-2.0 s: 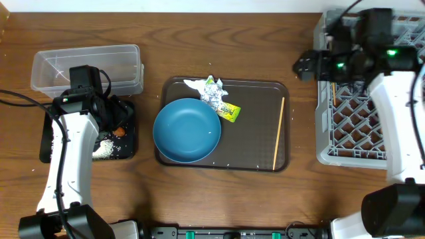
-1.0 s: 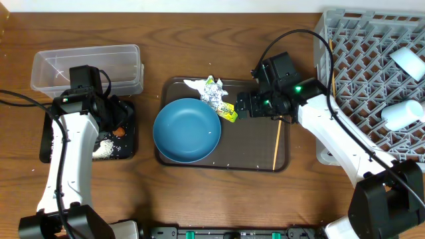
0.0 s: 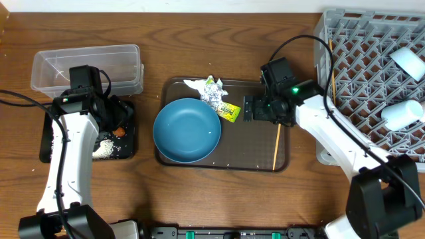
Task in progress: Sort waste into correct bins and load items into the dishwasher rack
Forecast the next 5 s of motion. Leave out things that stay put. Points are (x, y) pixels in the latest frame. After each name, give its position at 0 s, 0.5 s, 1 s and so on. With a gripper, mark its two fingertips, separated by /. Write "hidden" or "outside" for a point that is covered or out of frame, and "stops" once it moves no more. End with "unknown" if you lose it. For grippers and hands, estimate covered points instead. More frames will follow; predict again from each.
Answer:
wooden chopstick: (279, 133) (279, 133) (279, 133) (274, 132) (267, 131) (272, 119) (317, 81) (346, 60) (340, 71) (333, 76) (333, 76)
robot's right gripper: (245, 112)/(276, 114) (251, 117)/(281, 121) (254, 126)/(283, 130) (258, 126)/(275, 129) (266, 127)/(266, 127) (263, 114)/(263, 114) (325, 61)/(325, 61) (350, 56)/(350, 56) (348, 58)/(357, 58) (318, 61)/(346, 63) (320, 62)/(326, 63)

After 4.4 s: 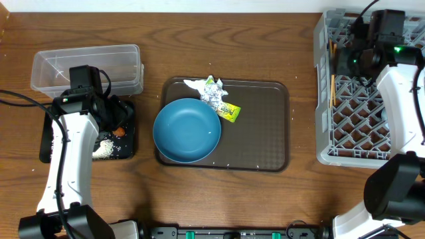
blue bowl: (187, 130) (187, 130) (187, 130) (187, 130) (187, 130) (187, 130) (187, 130) (189, 128) (195, 126) (201, 123) (217, 102)
robot's right gripper: (329, 62)/(350, 63) (311, 61)/(328, 63) (281, 65)/(302, 68) (229, 91)/(253, 88) (202, 111)/(225, 105) (162, 145)/(184, 129) (165, 159)/(179, 147) (168, 157)/(178, 149) (173, 152)/(174, 151) (175, 148)/(175, 148) (187, 109)/(187, 109)

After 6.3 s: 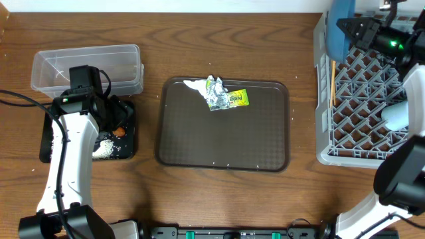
blue bowl: (339, 25) (348, 25) (353, 29) (366, 32) (363, 32) (355, 32) (368, 37) (385, 43) (379, 57) (374, 64) (373, 67)
pale blue wide cup: hidden (408, 63) hidden (408, 63) (408, 63) (408, 63) (408, 67) (407, 73) (411, 76) hidden hidden
robot's right gripper: (338, 21)/(338, 21) (350, 22)/(350, 22) (350, 28)/(350, 28) (372, 36)/(372, 36) (364, 22)/(364, 22) (360, 22)/(360, 22) (369, 31)/(369, 31) (382, 45)/(383, 48) (394, 46)/(403, 58) (377, 43)/(391, 54) (272, 54)/(305, 57)

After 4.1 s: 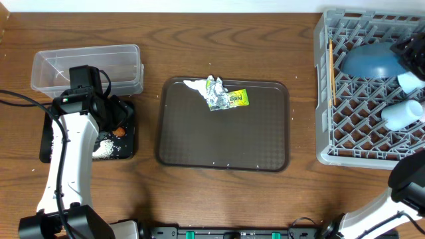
robot's left gripper: (99, 138)/(123, 114) (99, 138)/(123, 114) (99, 138)/(123, 114) (99, 138)/(123, 114) (99, 138)/(123, 114) (99, 138)/(123, 114) (99, 138)/(123, 114) (125, 132)/(141, 104) (173, 102)/(200, 83) (189, 88)/(221, 80) (201, 98)/(230, 93)
robot's right gripper: (393, 45)/(403, 58) (363, 45)/(379, 55) (258, 59)/(291, 58) (262, 68)/(295, 67) (290, 67)/(322, 74) stops

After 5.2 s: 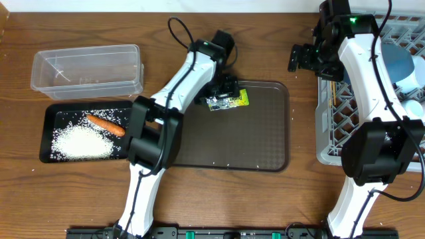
yellow-green foil wrapper: (226, 97) (232, 101) (236, 104) (236, 104) (236, 104) (236, 104) (238, 104) (237, 106) (236, 93) (176, 66) (128, 72)
robot's left gripper: (207, 103)/(234, 98) (213, 105)/(227, 102) (218, 107)/(218, 107) (217, 105)/(218, 105) (211, 97)/(228, 92) (214, 96)/(229, 92) (216, 100)/(225, 97) (220, 101)/(220, 100) (220, 81)/(221, 81) (150, 61)/(151, 60) (85, 64)/(85, 63)

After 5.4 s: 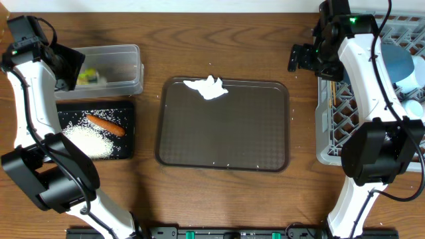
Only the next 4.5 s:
crumpled white napkin: (207, 88) (207, 88) (207, 88) (207, 89) (208, 94) (189, 91) (139, 77) (99, 73) hidden hidden
robot's left gripper: (75, 78)/(81, 61) (102, 78)/(111, 63) (180, 79)/(199, 72) (192, 89)/(211, 82) (200, 94)/(207, 92) (198, 79)/(199, 78) (103, 44)/(105, 43) (75, 67)/(94, 43) (96, 113)/(117, 89) (114, 126)/(136, 102)

